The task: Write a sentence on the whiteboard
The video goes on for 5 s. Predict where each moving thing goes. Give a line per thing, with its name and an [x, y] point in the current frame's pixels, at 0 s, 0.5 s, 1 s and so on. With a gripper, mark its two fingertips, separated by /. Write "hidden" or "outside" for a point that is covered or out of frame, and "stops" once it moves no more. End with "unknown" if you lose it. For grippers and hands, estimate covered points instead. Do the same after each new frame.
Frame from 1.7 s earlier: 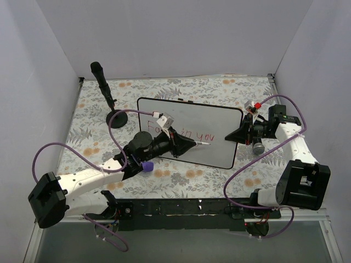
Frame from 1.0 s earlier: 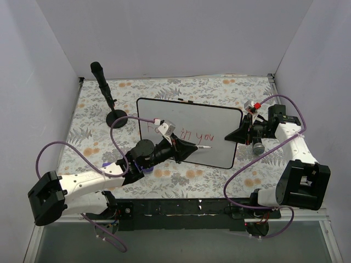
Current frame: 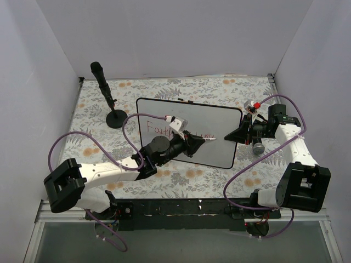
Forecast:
white marker with red tip: [205, 139] [205, 138] [205, 139] [205, 139] [207, 137] [208, 135] [200, 140] [186, 139] [175, 143] [169, 144] [166, 146]
robot's left gripper: [203, 138]/[204, 139] [203, 136]/[204, 136] [203, 137]/[204, 138] [203, 139]/[204, 140] [205, 135]/[206, 136] [207, 133]/[208, 134] [198, 140]/[199, 141] [183, 137]/[184, 137] [173, 144]/[174, 144] [166, 144]/[167, 145] [162, 145]/[163, 146]

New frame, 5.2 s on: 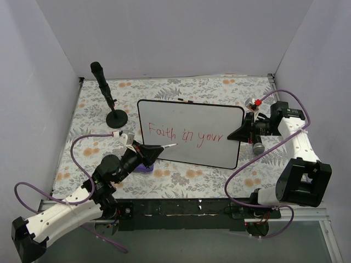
black-framed whiteboard: [190, 133] [199, 132] [208, 129] [210, 124] [208, 124] stops
white marker with red tip: [165, 146] [160, 145] [155, 141] [151, 134] [154, 133] [154, 136] [154, 136] [154, 136] [155, 133] stops
robot's left gripper: [162, 146]/[162, 147] [158, 144]/[159, 144] [154, 141]/[155, 141] [150, 135]/[151, 135] [152, 133]/[153, 133] [151, 137]/[152, 137] [150, 137]/[151, 137] [152, 136]/[153, 136] [152, 133]/[153, 133] stops
robot's right gripper: [228, 136]/[228, 136] [234, 136]/[234, 135] [243, 133]/[243, 133] [244, 129]/[244, 129] [243, 129]/[243, 128] [242, 128]/[242, 128] stops

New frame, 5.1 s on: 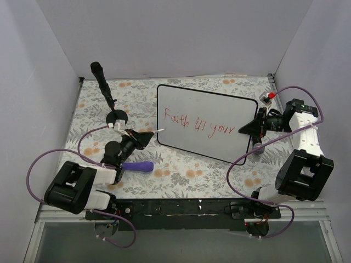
robot's left gripper: [152, 132]/[153, 132] [152, 134]/[153, 134] [154, 132]/[155, 132] [152, 132]/[153, 132] [152, 134]/[153, 134] [155, 136]/[156, 136] [152, 135]/[153, 135] [152, 133]/[153, 133] [154, 137]/[155, 137] [158, 138]/[158, 138] [157, 134]/[158, 134]

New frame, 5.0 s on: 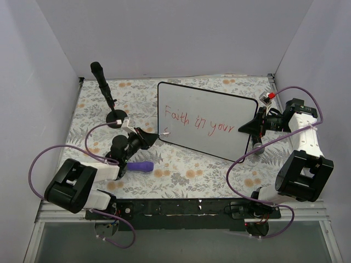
white marker with red tip: [159, 135] [160, 134] [161, 133] [161, 132] [160, 131] [160, 133] [161, 135] [163, 131] [165, 128] [164, 132] [164, 137]
robot's left gripper: [157, 134]/[158, 134] [158, 134]/[158, 134] [159, 132]/[160, 132] [159, 131]/[160, 131] [157, 131]/[158, 130] [157, 133]/[158, 133] [159, 135]/[160, 135] [161, 130]/[162, 130] [163, 125]/[163, 125] [161, 133]/[162, 133] [161, 137]/[162, 136]

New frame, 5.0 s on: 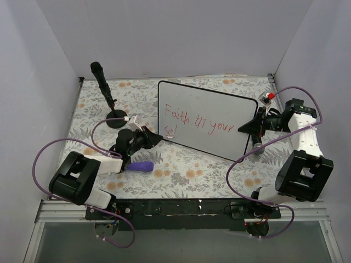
white marker with red tip: [164, 137] [167, 137] [165, 137] [164, 137] [168, 134] [171, 132] [170, 131] [168, 135] [169, 142] [167, 137] [167, 135]
robot's left gripper: [162, 137]/[162, 136] [165, 135]/[165, 135] [162, 134]/[163, 134] [161, 137]/[161, 137] [166, 133]/[167, 133] [169, 130]/[169, 130] [168, 129]/[169, 130] [166, 133]/[167, 133] [167, 140]/[168, 140] [166, 136]/[167, 136] [165, 134]/[166, 134]

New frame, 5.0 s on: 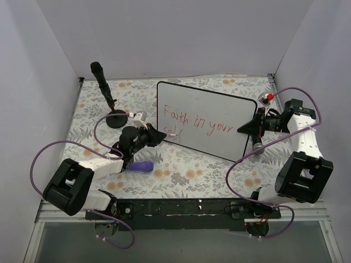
white marker with red tip: [167, 135] [169, 135] [172, 135] [168, 133] [170, 137] [176, 142] [178, 140] [179, 137] [178, 138] [179, 138] [179, 141]
robot's left gripper: [165, 134]/[166, 134] [167, 134]/[168, 134] [170, 134]/[170, 134] [165, 132]/[166, 132] [168, 138]/[169, 139] [174, 141]/[175, 142] [176, 141]/[177, 141] [177, 137]/[178, 137] [176, 137]/[177, 137] [177, 137]/[178, 137] [177, 140]/[178, 140]

